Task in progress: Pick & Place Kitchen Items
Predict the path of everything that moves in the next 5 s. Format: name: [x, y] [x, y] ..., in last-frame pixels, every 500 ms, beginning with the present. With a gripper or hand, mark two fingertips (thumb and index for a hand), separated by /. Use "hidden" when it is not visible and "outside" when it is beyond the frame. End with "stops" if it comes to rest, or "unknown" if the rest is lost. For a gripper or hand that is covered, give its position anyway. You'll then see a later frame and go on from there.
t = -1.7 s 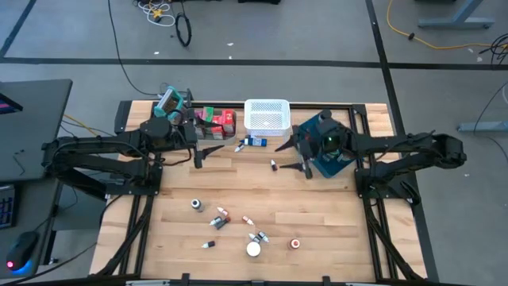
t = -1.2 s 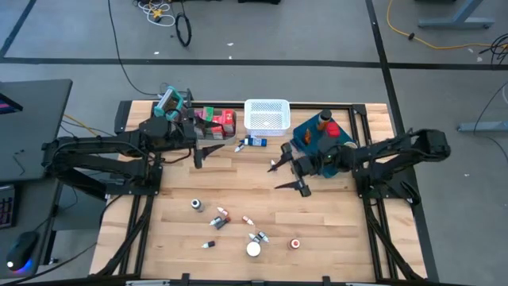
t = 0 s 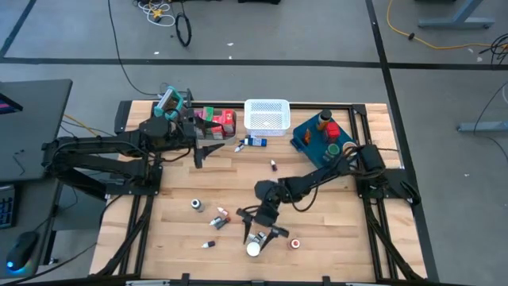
spice jar with white lid: [253, 247] [253, 247] [253, 247] [254, 247] [262, 231] [278, 191] [295, 152] [312, 136] [318, 132] stops
robot's right gripper: [259, 253]/[244, 245] [259, 256]/[242, 248] [261, 255]/[244, 247] [261, 258]/[247, 252] [254, 247]/[242, 241] [247, 195]/[242, 182] [285, 156]/[288, 144] [308, 135]/[318, 128] [314, 128]/[325, 123] [315, 128]/[325, 124] [310, 123]/[323, 117]

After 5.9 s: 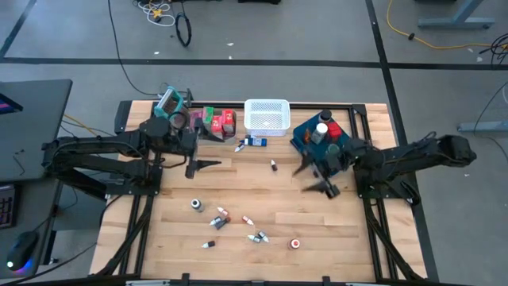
red bottle with white cap: [294, 244] [294, 244] [294, 244] [294, 244] [292, 240] [278, 223] [270, 137] [279, 106] [284, 105] [281, 111] [270, 122]
robot's left gripper: [225, 142]/[221, 162] [225, 142]/[222, 162] [217, 125]/[224, 142] [221, 127]/[225, 144] [221, 127]/[226, 144] [221, 125]/[226, 143] [221, 126]/[226, 143] [221, 124]/[226, 141] stops
robot's right gripper: [302, 193]/[292, 178] [299, 236]/[286, 225] [298, 248]/[283, 241] [299, 253]/[284, 245] [296, 250]/[290, 247] [282, 233]/[280, 231] [265, 125]/[266, 123] [280, 97]/[282, 95] [279, 96]/[282, 95] [276, 92]/[283, 89] [257, 118]/[263, 108]

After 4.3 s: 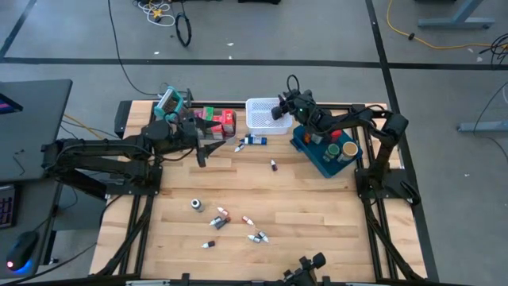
red bottle with white cap: [285, 106] [275, 118] [268, 124] [267, 123] [267, 123] [267, 127] [267, 137] stops
white plastic basket: [268, 115] [268, 116] [268, 116] [268, 116] [268, 116] [270, 123] [268, 130] stops
human hand: outside outside outside outside [289, 272]/[296, 260] [285, 280]/[292, 270] outside outside outside outside outside
robot's right gripper: [278, 96]/[282, 93] [267, 98]/[274, 91] [258, 136]/[262, 126] [262, 121]/[268, 111] [264, 114]/[268, 104] [268, 132]/[270, 122] [267, 144]/[266, 132] stops

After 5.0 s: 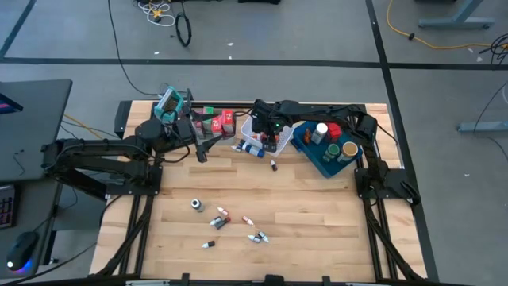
red bottle with white cap: [264, 137] [262, 143] [261, 148] [261, 150] [261, 153] [260, 137] [265, 131] [266, 130] [261, 128] [259, 128] [256, 137]
white plastic basket: [268, 133] [266, 137] [265, 141] stops
blue bottle with white label: [253, 150] [250, 156] [247, 161] stops
small brown dropper bottle: [274, 165] [276, 167] [277, 168] [278, 169] [279, 169] [280, 175] [280, 171] stops
small blue dropper bottle: [237, 149] [233, 150] [231, 151] [230, 152] [227, 153] stops
robot's left gripper: [218, 115]/[225, 134] [218, 115]/[225, 134] [218, 115]/[225, 134] [218, 115]/[225, 134] [218, 115]/[225, 134] [219, 116]/[225, 135] [220, 118]/[225, 136] [221, 122]/[225, 138] [221, 122]/[225, 139] [220, 120]/[225, 137] [242, 121]/[249, 130]
robot's right gripper: [264, 143]/[265, 132] [260, 153]/[261, 142] [263, 152]/[264, 140] [261, 161]/[261, 148] [262, 161]/[261, 154] [261, 143]/[260, 136] [264, 147]/[264, 139] [263, 136]/[267, 130] [255, 133]/[259, 126] [254, 132]/[258, 126] [251, 140]/[253, 133]

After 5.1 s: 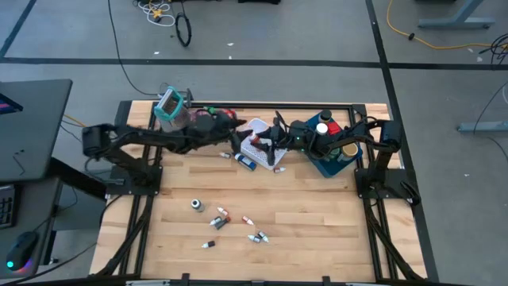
red bottle with white cap: [255, 139] [254, 138] [254, 136] [255, 135] [254, 130] stops
robot's left gripper: [247, 122]/[253, 131] [255, 130]/[258, 137] [256, 130]/[258, 135] [253, 124]/[256, 129] [260, 120]/[263, 124] [257, 118]/[261, 123] [251, 110]/[258, 120] [235, 92]/[243, 103] [236, 96]/[243, 107] stops
robot's right gripper: [250, 144]/[252, 136] [250, 144]/[251, 136] [250, 141]/[252, 133] [256, 134]/[262, 122] [267, 142]/[272, 130] stops

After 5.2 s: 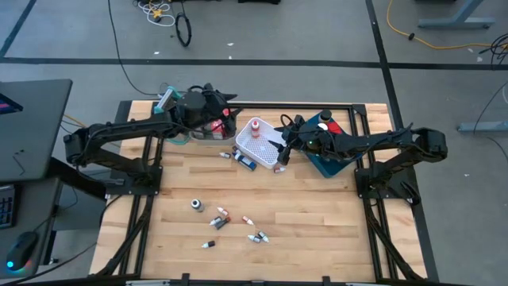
robot's left gripper: [236, 96]/[243, 107] [236, 96]/[243, 107] [236, 96]/[243, 107] [236, 96]/[243, 107] [236, 96]/[243, 107] [236, 96]/[243, 107] [236, 96]/[243, 107] [238, 98]/[245, 110] [242, 119]/[246, 133] [241, 150]/[243, 164] [237, 168]/[236, 181]
robot's right gripper: [268, 141]/[274, 129] [268, 141]/[274, 129] [268, 141]/[274, 129] [268, 141]/[274, 129] [268, 141]/[274, 129] [268, 141]/[274, 129] [268, 141]/[274, 129] [268, 141]/[274, 129] [264, 152]/[266, 140] [262, 161]/[263, 147] [260, 156]/[262, 142]

